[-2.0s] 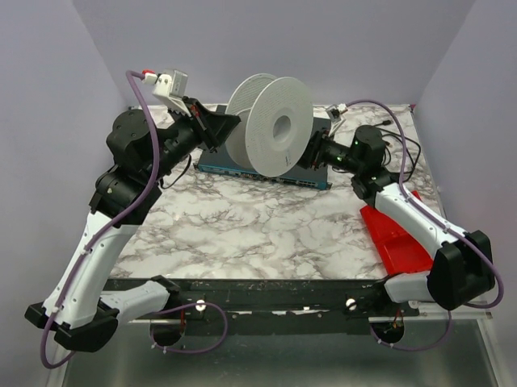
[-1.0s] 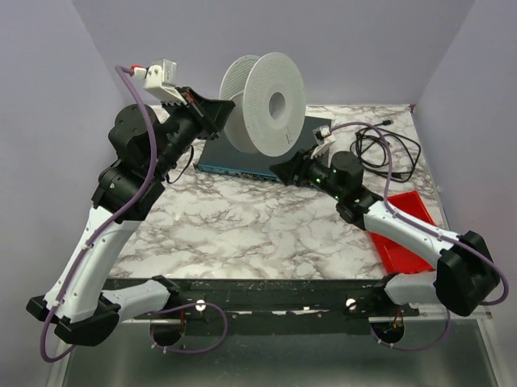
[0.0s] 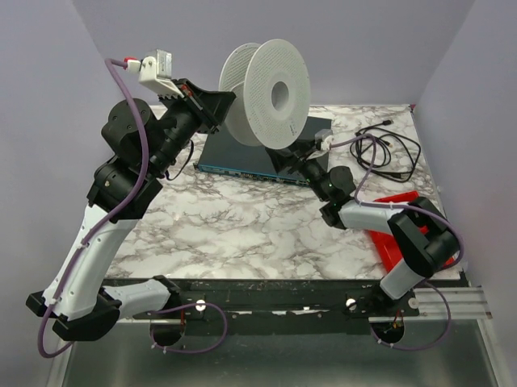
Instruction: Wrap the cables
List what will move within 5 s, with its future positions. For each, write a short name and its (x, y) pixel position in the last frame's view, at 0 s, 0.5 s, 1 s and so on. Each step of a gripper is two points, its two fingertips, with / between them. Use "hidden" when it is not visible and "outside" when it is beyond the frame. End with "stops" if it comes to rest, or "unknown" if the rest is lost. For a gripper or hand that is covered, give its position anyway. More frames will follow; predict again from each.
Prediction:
white cable spool: (265, 94) (268, 94) (268, 92) (269, 90) (269, 86) (268, 84) (248, 76) (244, 90) (250, 113) (260, 130) (264, 158)
thin white cable: (260, 100) (262, 98) (262, 97) (262, 95) (263, 92) (262, 90) (261, 118) (257, 128) (262, 123) (272, 114) (279, 133)
robot's left gripper: (232, 93)/(232, 93) (236, 92)/(236, 92) (236, 91)/(236, 91) (236, 88)/(236, 88) (235, 84)/(235, 84) (237, 84)/(237, 84) (220, 78)/(220, 78) (229, 90)/(229, 90) (234, 107)/(234, 107) (245, 122)/(245, 122) (251, 149)/(251, 149)
robot's right gripper: (267, 146)/(281, 137) (260, 141)/(271, 134) (262, 136)/(271, 131) (264, 134)/(270, 131) (264, 128)/(270, 126) (266, 126)/(266, 126) (262, 155)/(262, 155) (254, 156)/(254, 156) (265, 134)/(265, 134) (285, 94)/(285, 94) (289, 115)/(289, 115)

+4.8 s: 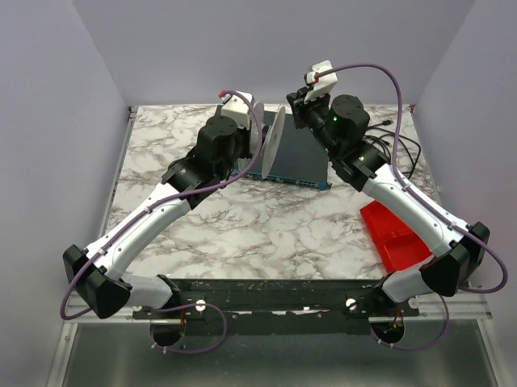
white cable spool: (263, 140) (265, 177) (271, 206) (274, 221) (273, 216) (272, 213) (271, 213) (270, 213) (270, 212) (271, 218) (272, 224)
thin white cable: (277, 115) (281, 153) hidden hidden hidden hidden hidden hidden hidden hidden hidden
robot's left gripper: (249, 132)/(249, 132) (248, 168)/(248, 168) (252, 205)/(252, 205) (251, 208)/(251, 208) (251, 199)/(251, 199) (251, 197)/(252, 196) (246, 201)/(250, 199) (242, 201)/(249, 198) (237, 200)/(250, 196) (232, 202)/(249, 196) (227, 200)/(243, 193)
robot's right gripper: (289, 95)/(289, 95) (296, 145)/(296, 145) (301, 187)/(301, 187) (300, 198)/(300, 198) (297, 197)/(297, 197) (296, 194)/(296, 194) (294, 194)/(294, 194) (292, 194)/(292, 194) stops

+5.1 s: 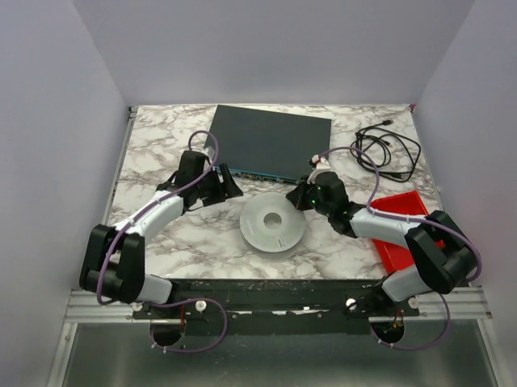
white cable spool: (272, 225) (272, 224) (277, 220) (278, 216) (276, 213) (273, 211) (274, 212) (274, 211) (277, 208) (277, 205) (275, 203)
robot's left gripper: (227, 199)/(243, 193) (235, 222)/(248, 219) (250, 219)/(250, 219) (250, 208)/(251, 208) (248, 201)/(248, 201) (236, 197)/(236, 197) (229, 204)/(236, 201) (239, 211)/(248, 206) (255, 203)/(255, 203) (252, 198)/(253, 197) (250, 193)/(251, 193)
robot's right gripper: (289, 194)/(289, 194) (292, 194)/(292, 194) (295, 193)/(295, 193) (303, 194)/(303, 194) (307, 195)/(307, 195) stops

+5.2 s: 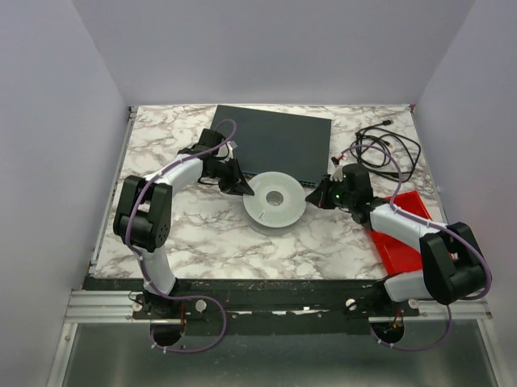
robot's left gripper: (250, 193)/(250, 193) (249, 195)/(250, 195) (250, 202)/(251, 201) (253, 203)/(254, 202) (254, 204)/(254, 203) (253, 203)/(254, 202) (253, 203)/(254, 202) (239, 210)/(253, 200) (220, 183)/(242, 174) (195, 168)/(223, 165) unknown
robot's right gripper: (307, 199)/(307, 199) (308, 205)/(308, 205) (300, 216)/(300, 216) (294, 216)/(294, 216) (293, 216)/(295, 217) (297, 215)/(299, 216) (304, 213)/(308, 215) (307, 213)/(313, 216) (309, 185)/(329, 192) (322, 144)/(344, 152) unknown

